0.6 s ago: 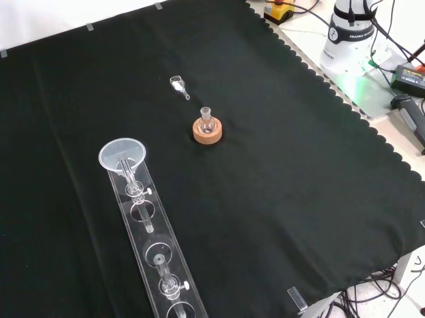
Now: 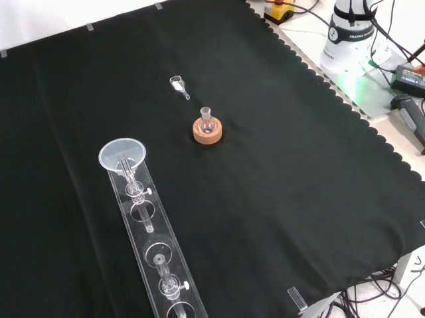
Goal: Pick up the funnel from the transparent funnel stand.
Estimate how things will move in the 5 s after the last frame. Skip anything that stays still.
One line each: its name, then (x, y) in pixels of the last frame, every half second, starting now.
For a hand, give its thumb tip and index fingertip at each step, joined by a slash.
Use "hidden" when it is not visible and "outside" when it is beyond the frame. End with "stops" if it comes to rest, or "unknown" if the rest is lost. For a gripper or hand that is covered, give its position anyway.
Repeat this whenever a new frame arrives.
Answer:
white five-fingered robot hand: outside outside outside (199, 9)/(114, 0) (179, 53)/(92, 27) (177, 95)/(90, 75) (172, 131)/(88, 119) (165, 160)/(86, 154) (160, 171)/(83, 167) (157, 178)/(80, 174) (150, 179)/(80, 173)

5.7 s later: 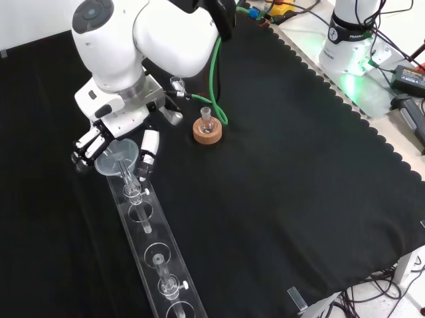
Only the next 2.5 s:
translucent plastic funnel: (118, 161) (122, 157) (127, 153) (133, 137) (140, 102) (146, 74)
white five-fingered robot hand: (141, 180)/(80, 171) (145, 177)/(87, 161) (148, 174)/(94, 151) (153, 159)/(99, 130) (160, 126)/(104, 93) (165, 99)/(108, 63)

